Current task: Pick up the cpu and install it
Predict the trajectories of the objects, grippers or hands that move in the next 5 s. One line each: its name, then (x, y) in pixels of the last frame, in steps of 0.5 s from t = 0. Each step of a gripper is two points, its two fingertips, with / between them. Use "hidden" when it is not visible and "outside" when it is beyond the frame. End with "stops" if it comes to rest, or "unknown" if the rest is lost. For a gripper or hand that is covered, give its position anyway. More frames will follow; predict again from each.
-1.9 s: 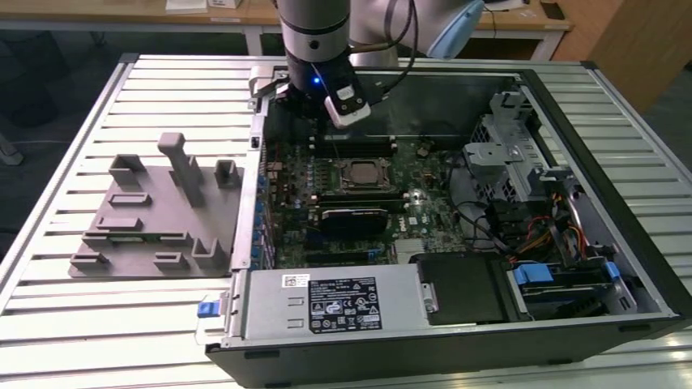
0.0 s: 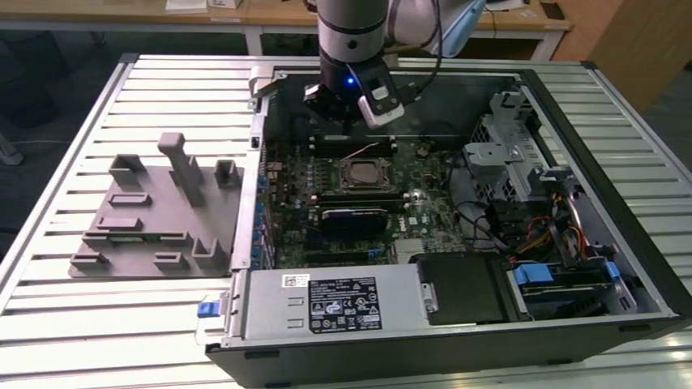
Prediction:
gripper: (346, 136)/(345, 136) (346, 136)/(346, 136) (350, 137)/(350, 137) (356, 139)/(356, 139) (361, 141)/(360, 141) (362, 142)/(361, 142) (363, 144)/(363, 144) (363, 145)/(363, 145) stops

